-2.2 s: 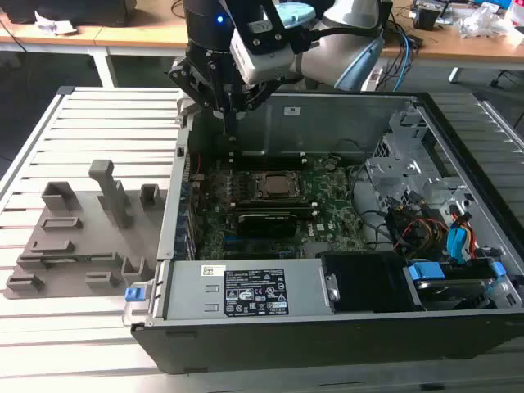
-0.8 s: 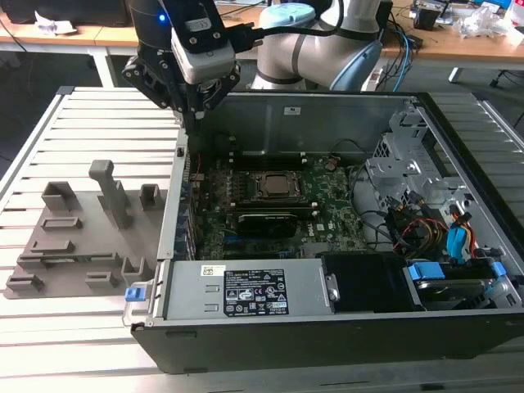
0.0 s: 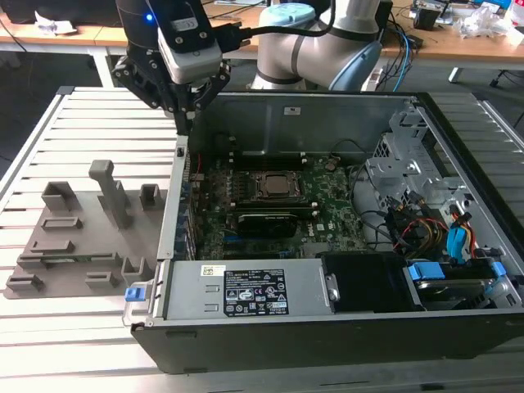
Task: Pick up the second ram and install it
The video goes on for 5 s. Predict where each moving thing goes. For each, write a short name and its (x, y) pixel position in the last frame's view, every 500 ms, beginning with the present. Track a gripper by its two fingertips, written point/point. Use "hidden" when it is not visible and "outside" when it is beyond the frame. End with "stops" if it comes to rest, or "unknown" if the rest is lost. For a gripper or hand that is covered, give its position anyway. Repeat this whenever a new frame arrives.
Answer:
gripper: (182, 143)/(182, 143) (173, 143)/(173, 143) (169, 143)/(168, 143) (166, 143)/(166, 143) (164, 143)/(163, 143) (160, 143)/(160, 143) (155, 143)/(155, 143) (150, 143)/(149, 143) (144, 143)/(144, 143) (137, 144)/(136, 144) (131, 144)/(130, 144)

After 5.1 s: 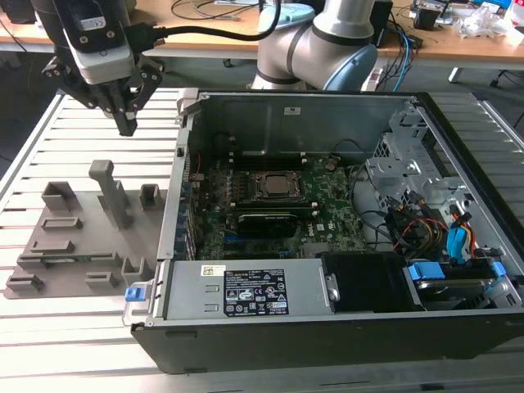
gripper: (130, 144)/(129, 144) (126, 144)/(126, 144) (114, 146)/(113, 146) (100, 146)/(99, 146) (93, 146)/(93, 146) (82, 147)/(81, 147) (68, 147)/(68, 147) (62, 155)/(61, 155) (49, 164)/(49, 164) stops

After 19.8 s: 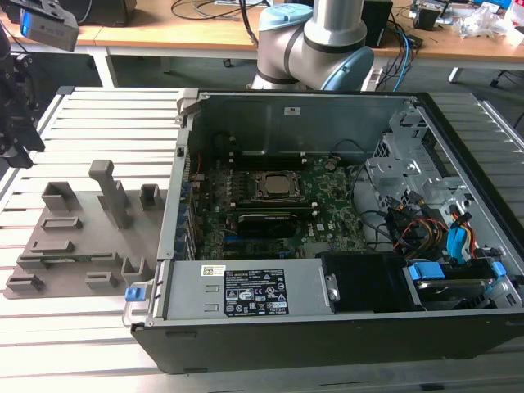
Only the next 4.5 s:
gripper: (43, 163)/(34, 179) (43, 164)/(34, 180) (45, 173)/(36, 189) (50, 178)/(41, 194) (53, 182)/(44, 198) (55, 185)/(46, 200) (55, 186)/(47, 202) (58, 189)/(49, 205) (59, 192)/(51, 207) (60, 194)/(53, 209)

